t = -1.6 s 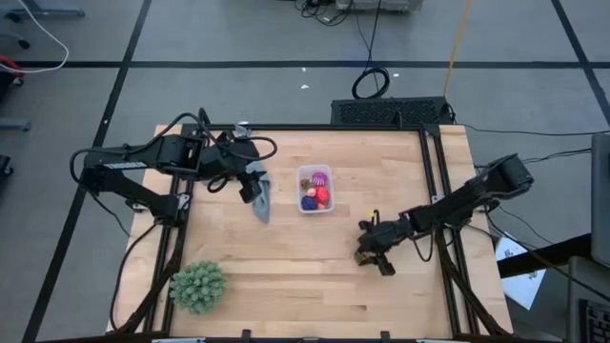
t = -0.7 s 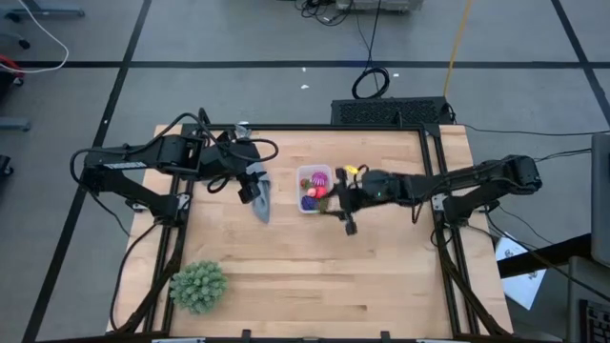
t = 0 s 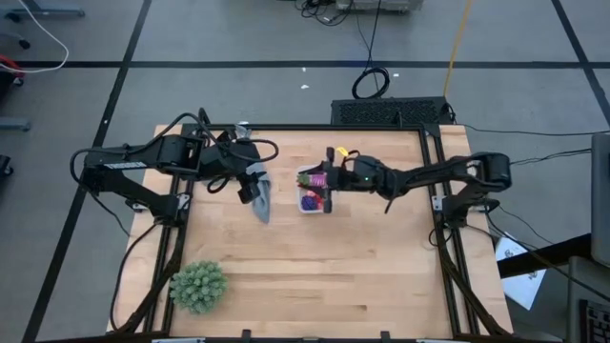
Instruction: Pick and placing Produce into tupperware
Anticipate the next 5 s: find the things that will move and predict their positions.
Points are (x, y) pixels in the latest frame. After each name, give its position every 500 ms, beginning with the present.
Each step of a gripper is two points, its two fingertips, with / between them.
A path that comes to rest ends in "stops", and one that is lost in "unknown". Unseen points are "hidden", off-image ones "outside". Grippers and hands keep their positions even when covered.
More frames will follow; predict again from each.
robot's right gripper: (299, 183)/(300, 173) (296, 185)/(297, 175) (303, 182)/(305, 174) (306, 184)/(308, 176) (307, 185)/(309, 177) (306, 180)/(307, 173) (303, 185)/(305, 177) (307, 185)/(309, 178) (308, 187)/(310, 178) (304, 183)/(306, 173) (311, 190)/(310, 177)

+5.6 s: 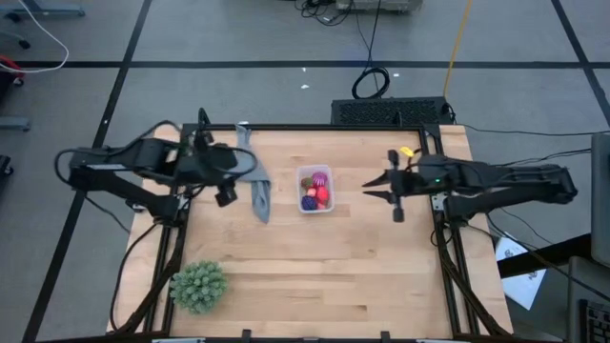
robot's left gripper: (237, 157)/(244, 174) (224, 183)/(229, 197) (253, 210)/(254, 224) (256, 184)/(257, 198) (241, 195)/(239, 209) (243, 201)/(241, 216) (236, 197)/(235, 212) stops
robot's right gripper: (362, 191)/(362, 186) (390, 189)/(389, 185) (378, 196)/(378, 193) (383, 173)/(384, 170) (391, 176)/(392, 173) (391, 177)/(392, 174) (392, 179)/(392, 176) (383, 184)/(384, 181) stops

